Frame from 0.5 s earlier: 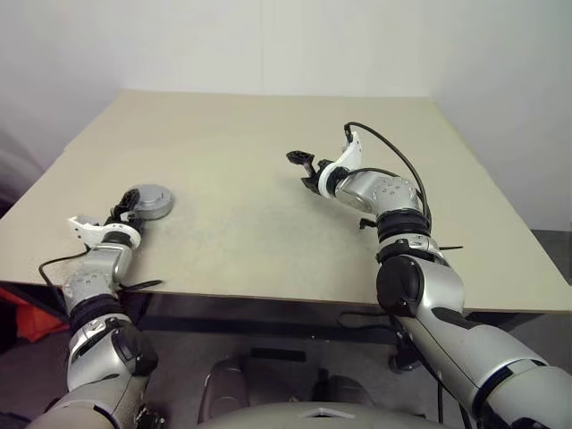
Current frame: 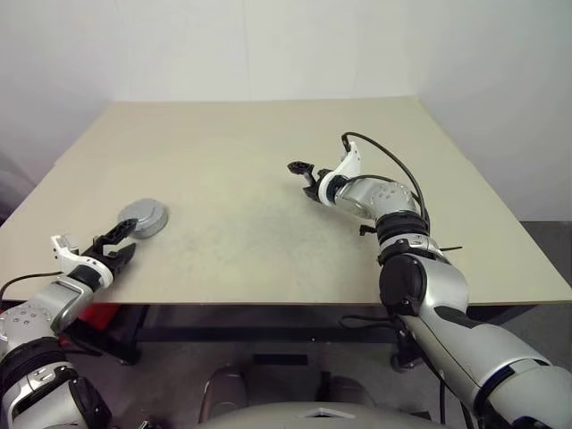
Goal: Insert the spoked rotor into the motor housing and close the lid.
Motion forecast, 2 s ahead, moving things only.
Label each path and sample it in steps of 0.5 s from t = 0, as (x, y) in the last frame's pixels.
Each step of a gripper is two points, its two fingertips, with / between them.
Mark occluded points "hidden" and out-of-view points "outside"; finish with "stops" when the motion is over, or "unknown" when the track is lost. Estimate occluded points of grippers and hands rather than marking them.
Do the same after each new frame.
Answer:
left gripper: (137, 221)/(135, 244) (229, 209)/(208, 214) (257, 201)/(230, 190) (251, 194)/(219, 183) (255, 186)/(218, 182)
right gripper: (288, 165)/(303, 188) (310, 183)/(334, 185) (352, 182)/(382, 170) (371, 193)/(402, 178) (384, 173)/(419, 173)

